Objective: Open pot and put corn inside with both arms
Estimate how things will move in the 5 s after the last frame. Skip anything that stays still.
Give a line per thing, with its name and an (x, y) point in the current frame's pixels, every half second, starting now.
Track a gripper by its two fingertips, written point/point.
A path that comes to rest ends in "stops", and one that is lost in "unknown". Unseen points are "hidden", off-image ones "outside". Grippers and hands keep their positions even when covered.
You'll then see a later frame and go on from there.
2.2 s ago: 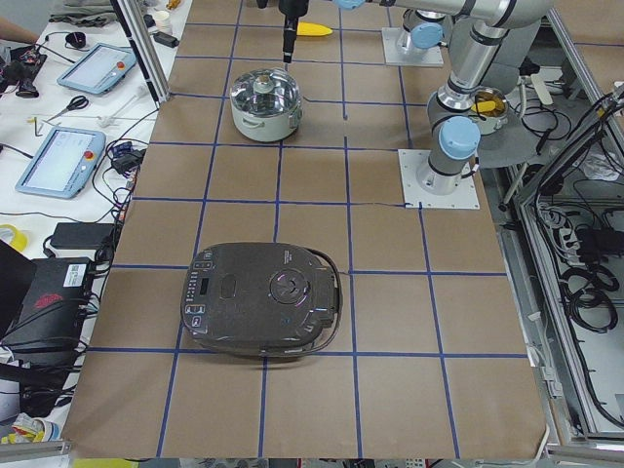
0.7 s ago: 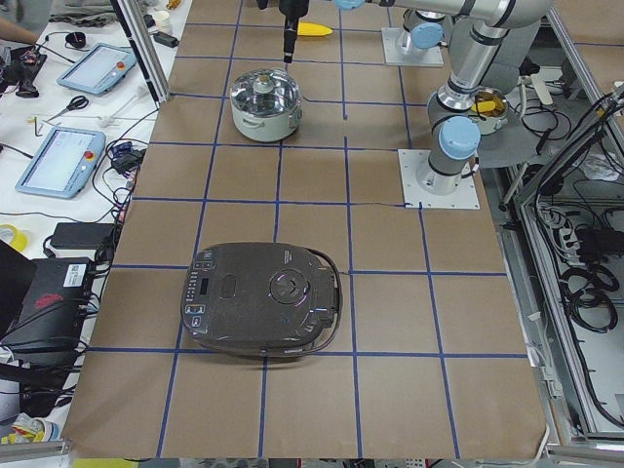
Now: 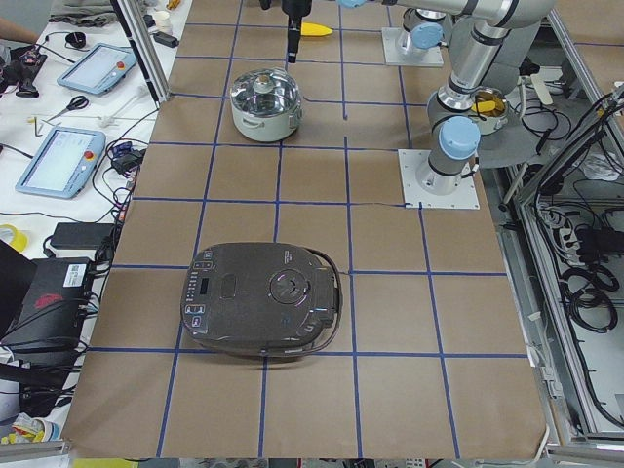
robot's left gripper: (291, 65)/(292, 46) (291, 65)/(292, 47) (291, 66)/(292, 47) (291, 66)/(292, 47) (286, 67)/(285, 48) (269, 71)/(270, 53) (260, 82)/(261, 64) (261, 90)/(261, 73) (260, 93)/(261, 80) (260, 89)/(261, 80) (256, 74)/(256, 64)
robot's right gripper: outside outside outside outside outside outside outside (302, 21)/(304, 9) (309, 33)/(310, 23) (306, 40)/(307, 29) (303, 38)/(304, 32)

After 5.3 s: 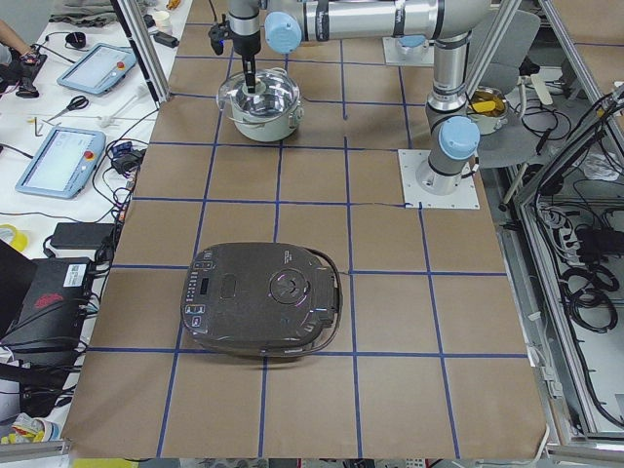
glass pot lid: (255, 97) (257, 150) (267, 180) (271, 193) (272, 197) (274, 202) stops
yellow corn cob: hidden (282, 26) (265, 44) (261, 63) (263, 81) (265, 99) (265, 104) stops
robot's left gripper: (252, 93)/(251, 83) (253, 153)/(252, 142) (265, 187)/(264, 175) (268, 194)/(268, 183) (269, 200)/(269, 188) (271, 202)/(270, 191) (271, 204)/(270, 183) (264, 164)/(262, 143) (268, 94)/(266, 75) (285, 65)/(285, 48) (288, 65)/(286, 46)
robot's right gripper: (297, 36)/(299, 31) (275, 33)/(277, 27) (258, 51)/(259, 45) (252, 73)/(252, 67) (255, 94)/(253, 87) (257, 94)/(253, 78) (252, 55)/(251, 39) (268, 11)/outside outside outside outside

